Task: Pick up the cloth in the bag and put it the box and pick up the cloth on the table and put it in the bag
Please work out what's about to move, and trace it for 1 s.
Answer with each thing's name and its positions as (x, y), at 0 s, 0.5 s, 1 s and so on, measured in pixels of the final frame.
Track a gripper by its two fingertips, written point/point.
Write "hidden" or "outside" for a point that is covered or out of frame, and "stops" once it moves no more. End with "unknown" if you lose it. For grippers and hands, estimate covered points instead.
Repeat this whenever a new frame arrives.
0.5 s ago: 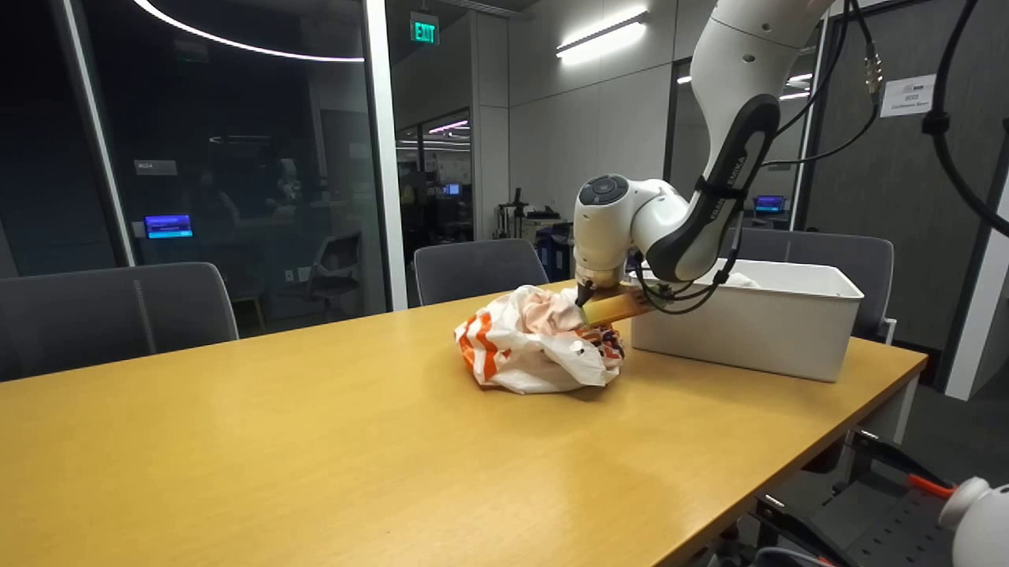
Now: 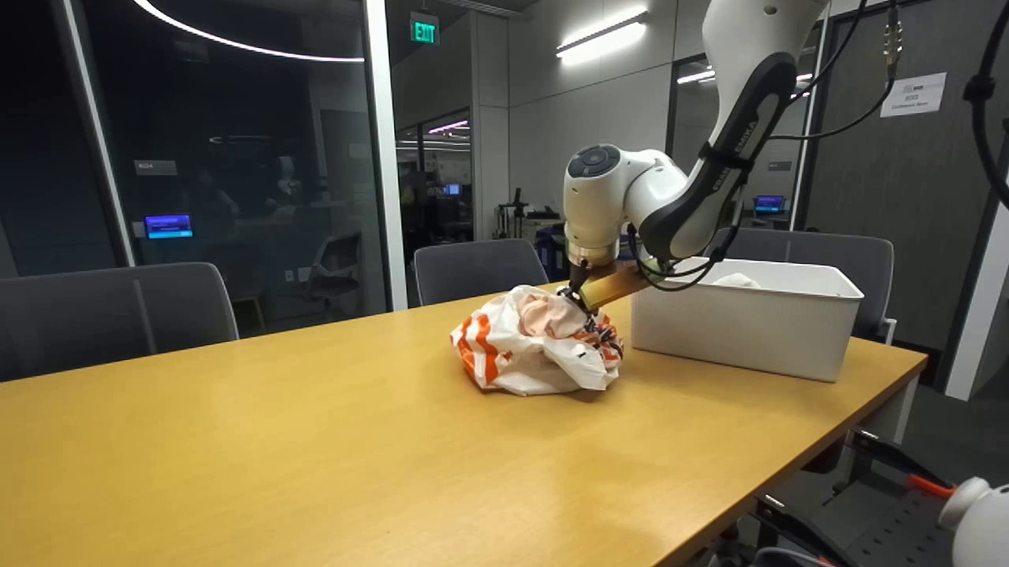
gripper: (590, 314)/(589, 315) (592, 301)/(591, 301) (582, 276)/(567, 281)

